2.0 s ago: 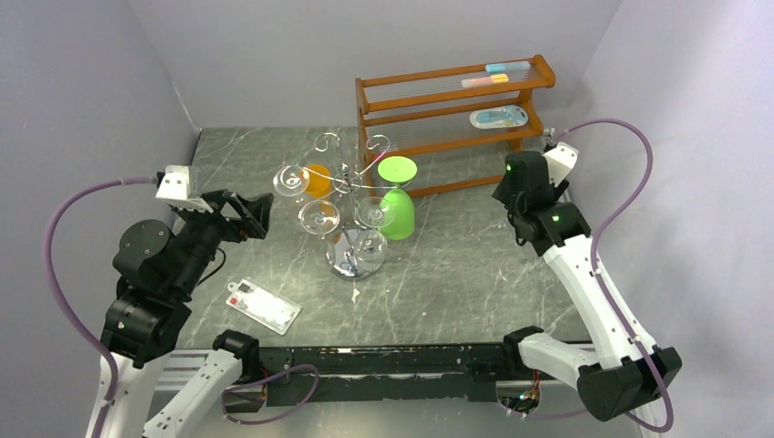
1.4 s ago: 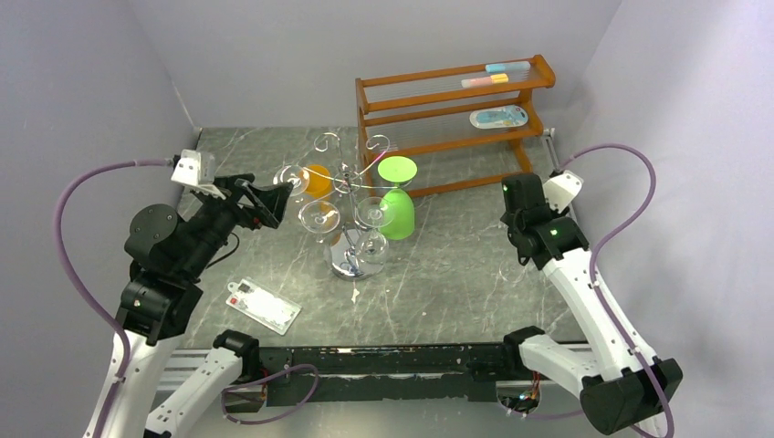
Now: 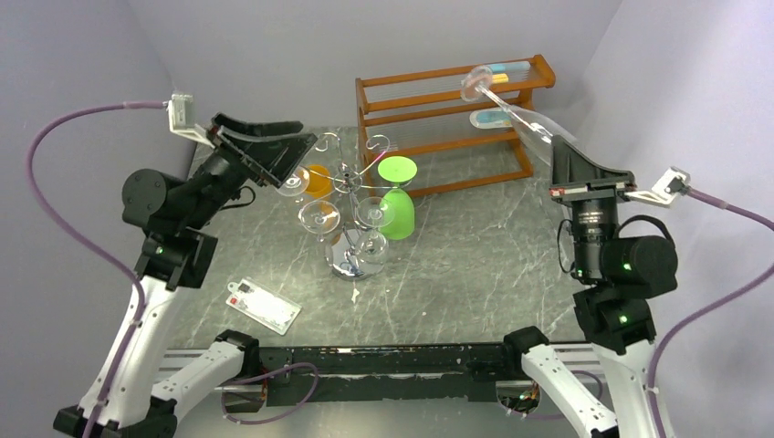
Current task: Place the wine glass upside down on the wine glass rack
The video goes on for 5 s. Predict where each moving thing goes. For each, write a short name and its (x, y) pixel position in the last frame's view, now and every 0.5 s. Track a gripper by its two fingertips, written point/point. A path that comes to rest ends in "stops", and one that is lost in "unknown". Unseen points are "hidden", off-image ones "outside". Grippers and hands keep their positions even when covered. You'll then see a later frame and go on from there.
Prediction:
clear wine glass: (524, 119) (487, 102) (465, 99) (454, 106) (440, 111) (424, 114) (421, 167) (421, 202) (427, 203) stops
robot's left gripper: (300, 123)/(314, 133) (373, 108)/(376, 101) (438, 99)/(451, 108) (439, 86)/(449, 95) (437, 84)/(438, 85) (415, 80)/(417, 83) (423, 146)/(425, 149) (440, 198)/(440, 202) (445, 204)/(445, 208) (443, 198)/(444, 210) (440, 199)/(442, 208)
robot's right gripper: (557, 136)/(557, 136) (506, 116)/(506, 116) (521, 119)/(521, 119) (510, 127)/(510, 127) (505, 130)/(504, 130) (518, 135)/(517, 137) (471, 136)/(482, 128) (466, 166)/(462, 167) (453, 166)/(451, 169) (455, 172)/(455, 172) (461, 167)/(461, 167)

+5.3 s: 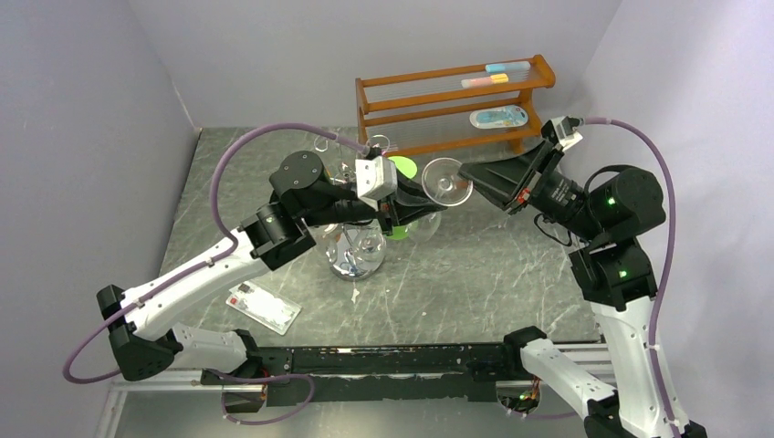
clear wine glass: (431, 202) (433, 169) (376, 124) (321, 125) (281, 131) (291, 150) (298, 161) (298, 154) (313, 149) stops
robot's left gripper: (447, 202)/(448, 204) (449, 178)/(450, 181) (365, 77)/(367, 79) (275, 62)/(277, 63) (288, 121)/(289, 122) (301, 146)/(302, 147) (309, 157)/(309, 157) (307, 152)/(307, 154) (315, 141)/(316, 143) (315, 142)/(316, 144) (307, 141)/(309, 143)
robot's right gripper: (460, 166)/(460, 166) (469, 137)/(466, 153) (524, 123)/(536, 139) (508, 134)/(525, 152) (501, 143)/(518, 160) (500, 144)/(516, 161) (502, 146)/(519, 161) stops

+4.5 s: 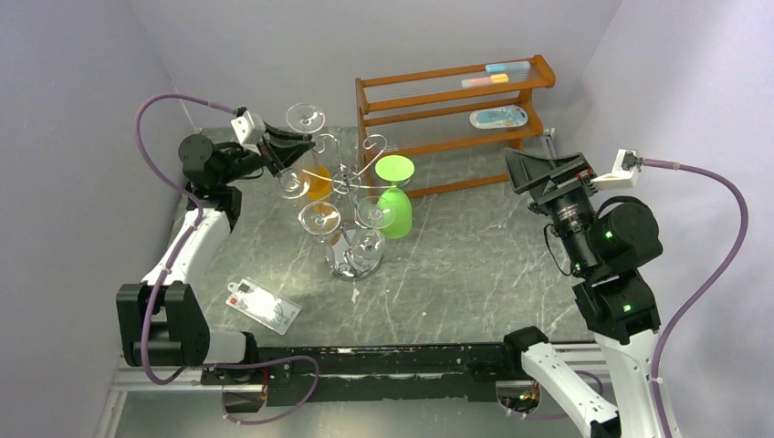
clear wine glass: (313, 150) (307, 149) (304, 147) (299, 143) (293, 137) (286, 130) (283, 128) (283, 129) (282, 121) (315, 106) (340, 114)
robot's left gripper: (315, 141)/(316, 144) (307, 141)/(309, 143) (306, 139)/(307, 140) (302, 134)/(304, 135) (296, 125)/(298, 127) (290, 119)/(292, 121) (286, 116)/(288, 118) (285, 118)/(288, 120) (271, 110)/(294, 128) (248, 109)/(278, 119) (239, 120)/(270, 124)
robot's right gripper: (506, 148)/(522, 163) (506, 149)/(522, 163) (500, 150)/(516, 164) (498, 150)/(514, 164) (449, 146)/(467, 155) (350, 113)/(371, 121) (273, 97)/(298, 108) (278, 100)/(282, 102) (277, 92)/(277, 92) (314, 79)/(314, 79) (341, 95)/(341, 96)

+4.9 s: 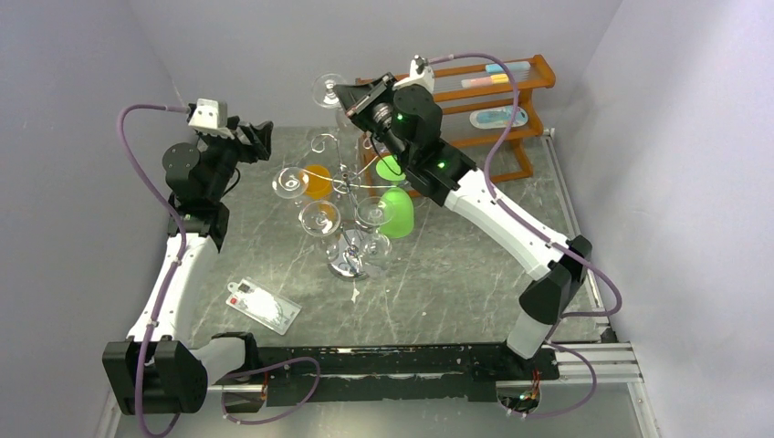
clear wine glass: (339, 109) (346, 131) (353, 151) (357, 151) (360, 150) (364, 150) (366, 153) stops
robot's left gripper: (239, 118)/(270, 123) (238, 121)/(269, 125) (245, 114)/(272, 117) (245, 120)/(273, 122) (244, 123)/(272, 125) (244, 123)/(272, 125) (245, 123)/(272, 126) (254, 135)/(279, 133) (268, 152)/(294, 149) (290, 173)/(315, 173) (298, 188)/(301, 187)
robot's right gripper: (338, 89)/(338, 89) (348, 113)/(348, 114) (356, 134)/(356, 134) (370, 134)/(371, 135) (378, 126)/(378, 126) (367, 130)/(368, 131) (365, 128)/(376, 134) (365, 129)/(385, 136) (393, 123)/(420, 130) (417, 143)/(443, 149) (424, 152)/(449, 158)

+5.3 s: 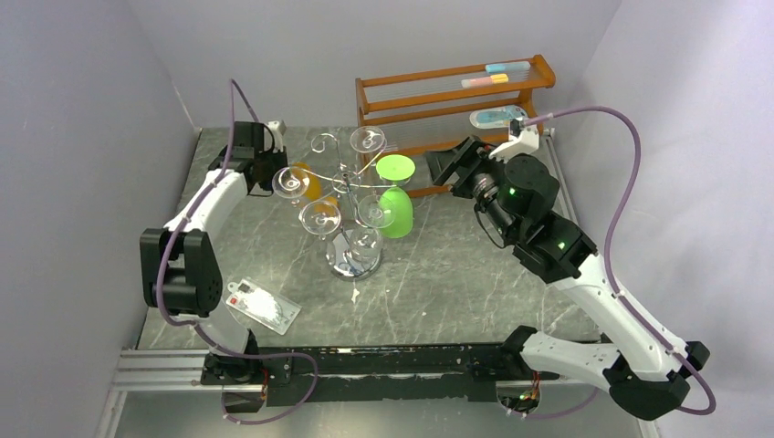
orange wine glass: (312, 189) (276, 142) (267, 97) (313, 109) (346, 125) (355, 129) (351, 131) (349, 130) (372, 121) (397, 110) (387, 121)
robot's left gripper: (293, 185)/(294, 185) (249, 139)/(250, 139) (240, 96)/(241, 96) (296, 108)/(297, 108) (328, 117)/(329, 118) (339, 124)/(339, 125) (338, 130)/(338, 130) (331, 133)/(331, 135) (324, 139)/(324, 147) (298, 125)/(303, 143) (344, 107)/(345, 122)
robot's right gripper: (428, 152)/(453, 159) (430, 155)/(456, 163) (405, 143)/(421, 150) (397, 122)/(403, 130) (399, 112)/(398, 117) (399, 114)/(396, 114) (377, 109)/(376, 109) (371, 103)/(370, 103) (405, 88)/(406, 88) (424, 79)/(427, 77) (395, 98)/(399, 93)

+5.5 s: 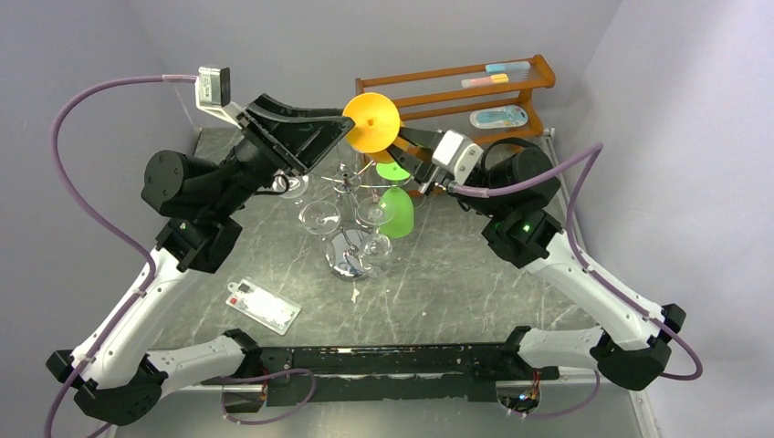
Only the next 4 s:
orange wine glass: (376, 133) (357, 127) (319, 109) (281, 102) (290, 114) (301, 139) (308, 150) (313, 157) (319, 161)
robot's left gripper: (352, 112)/(352, 119) (360, 124)/(361, 124) (299, 100)/(299, 100) (306, 99)/(307, 99) (293, 104)/(293, 104) (306, 134)/(307, 133) (310, 139)/(311, 139) (313, 142)/(313, 142) (320, 142)/(320, 142)
robot's right gripper: (368, 126)/(371, 121) (360, 132)/(362, 126) (370, 146)/(387, 117) (390, 170)/(408, 142) (405, 202)/(419, 173) (415, 200)/(428, 182) (419, 211)/(432, 201) (420, 219)/(433, 213) (420, 219)/(432, 215)

